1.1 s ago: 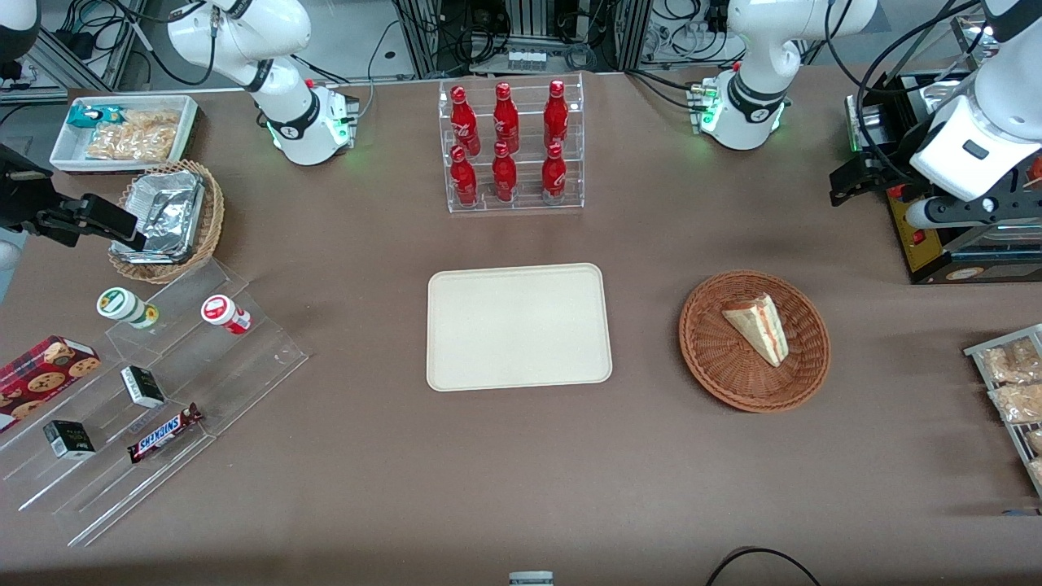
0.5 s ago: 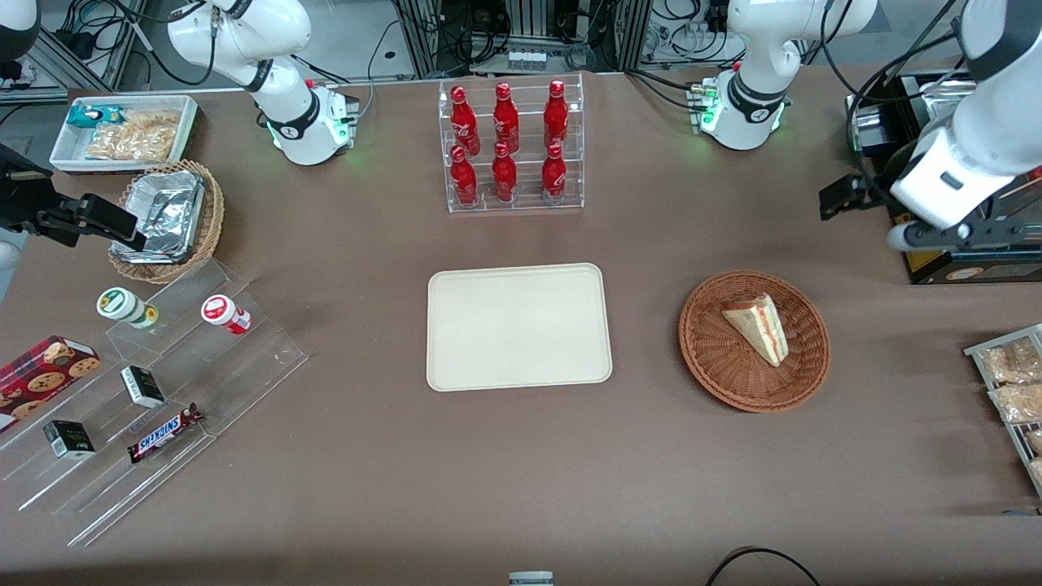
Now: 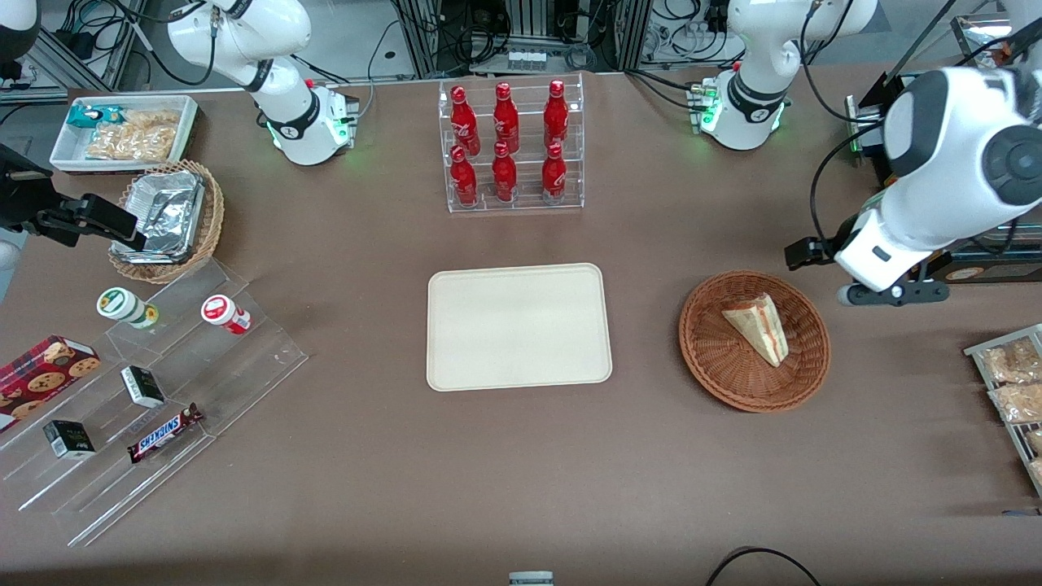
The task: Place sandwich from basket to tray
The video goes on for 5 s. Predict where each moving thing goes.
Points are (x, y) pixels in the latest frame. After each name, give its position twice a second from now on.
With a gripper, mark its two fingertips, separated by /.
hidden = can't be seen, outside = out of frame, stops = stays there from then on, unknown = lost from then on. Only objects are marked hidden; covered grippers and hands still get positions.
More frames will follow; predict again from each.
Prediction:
triangular sandwich: (757, 327) (757, 327) (757, 327) (757, 327) (757, 327) (753, 327) (730, 325) (707, 324) (636, 329) (564, 335) (543, 332)
gripper: (792, 265)/(847, 263) (768, 290)/(817, 287) (766, 305)/(804, 283) (763, 321)/(791, 290) (752, 327)/(777, 295) (749, 327)/(768, 302) (754, 314)/(760, 308) (707, 306)/(714, 303) (630, 310)/(637, 309) (559, 317)/(566, 316) (530, 307)/(537, 306)

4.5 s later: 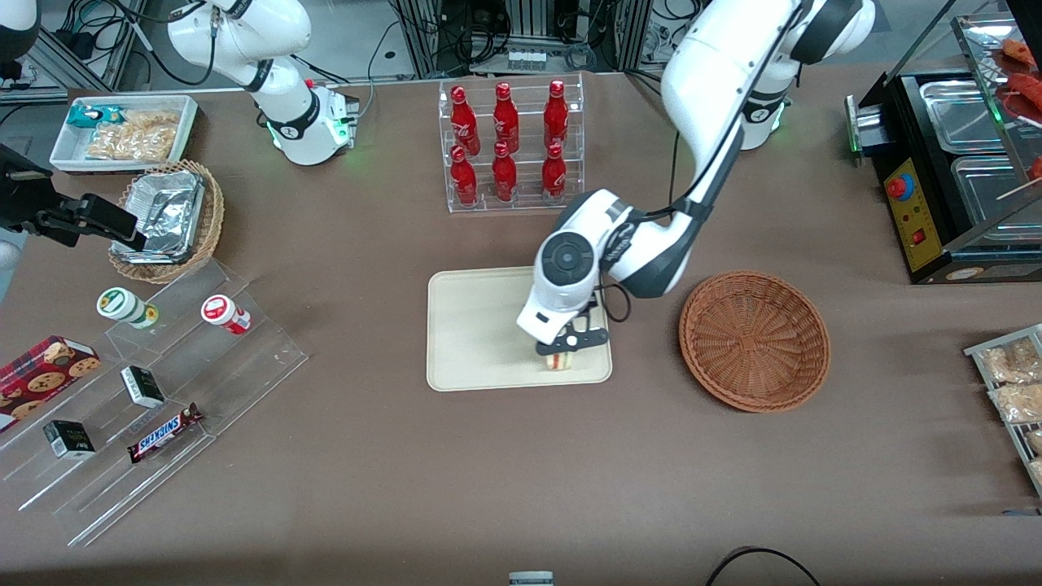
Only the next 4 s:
triangular sandwich: (558, 335) (542, 332) (525, 328) stops
gripper: (556, 317)/(562, 315) (529, 307)/(536, 306) (518, 311)/(525, 309) (503, 315)/(530, 308) (517, 315)/(564, 304) (600, 324)/(650, 312) (675, 309)/(728, 302) (736, 272)/(793, 271) (798, 242)/(857, 246)

